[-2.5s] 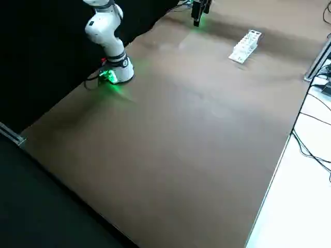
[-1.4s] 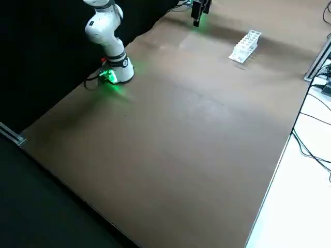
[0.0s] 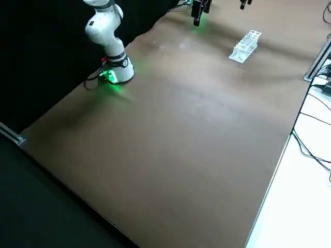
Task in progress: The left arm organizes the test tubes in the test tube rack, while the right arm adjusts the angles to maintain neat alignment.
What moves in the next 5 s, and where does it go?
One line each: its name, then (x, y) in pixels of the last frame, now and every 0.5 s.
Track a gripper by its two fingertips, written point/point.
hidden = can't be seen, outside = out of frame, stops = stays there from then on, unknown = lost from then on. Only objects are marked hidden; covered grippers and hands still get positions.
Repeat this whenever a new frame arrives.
right gripper: (242, 9)/(249, 4) (243, 21)/(250, 16) (245, 33)/(250, 27) (243, 36)/(248, 31) (244, 36)/(248, 32) stops

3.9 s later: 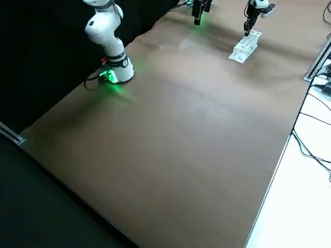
clear test tube: (245, 41) (245, 41) (245, 41) (245, 41) (246, 40) (247, 39) (248, 36) (250, 34) (252, 28) (254, 24) (257, 24)
right gripper: (246, 36)/(248, 34) (246, 36)/(248, 34) (246, 36)/(248, 34) (246, 36)/(248, 34) (247, 35)/(248, 33) (248, 34)/(249, 33) (249, 32)/(250, 30) (250, 29)/(252, 27) (252, 23)/(254, 22) (255, 19)/(257, 18) (257, 19)/(259, 17)

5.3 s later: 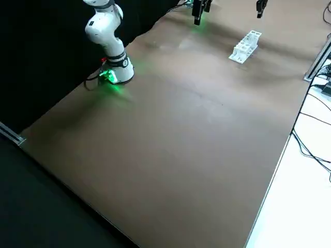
clear test tube: (258, 23) (257, 25) (255, 27) (255, 29) (255, 31) (254, 33) (254, 35) (254, 37) stops
left gripper: (197, 24)/(207, 11) (197, 24)/(207, 11) (197, 24)/(207, 11) (197, 24)/(207, 11) (197, 24)/(207, 11) (197, 24)/(207, 11) (199, 22)/(208, 9) (201, 20)/(210, 7) (210, 18)/(217, 8) (225, 17)/(229, 11) (240, 16)/(241, 14)
right gripper: (259, 18)/(260, 17) (257, 20)/(259, 18) (256, 22)/(257, 20) (255, 24)/(257, 22) (255, 26)/(257, 24) (255, 28)/(257, 26) outside outside outside outside outside

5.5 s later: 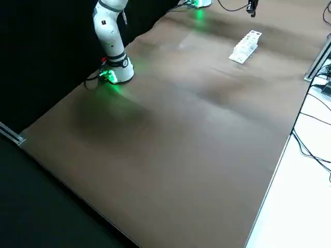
left gripper: (253, 17)/(253, 15) (255, 23)/(255, 21) (257, 27)/(257, 26) (257, 30)/(257, 28) (257, 32)/(257, 30) (255, 33)/(255, 32) (255, 33)/(255, 31) (256, 30)/(256, 28) (253, 27)/(254, 26) (248, 25)/(249, 23) (244, 23)/(245, 21)

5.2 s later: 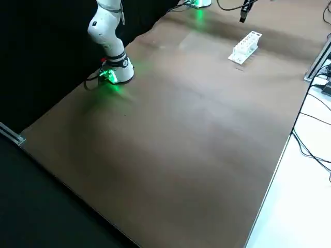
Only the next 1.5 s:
left gripper: (242, 22)/(243, 20) (226, 26)/(228, 24) (210, 25)/(214, 21) (202, 23)/(207, 18)

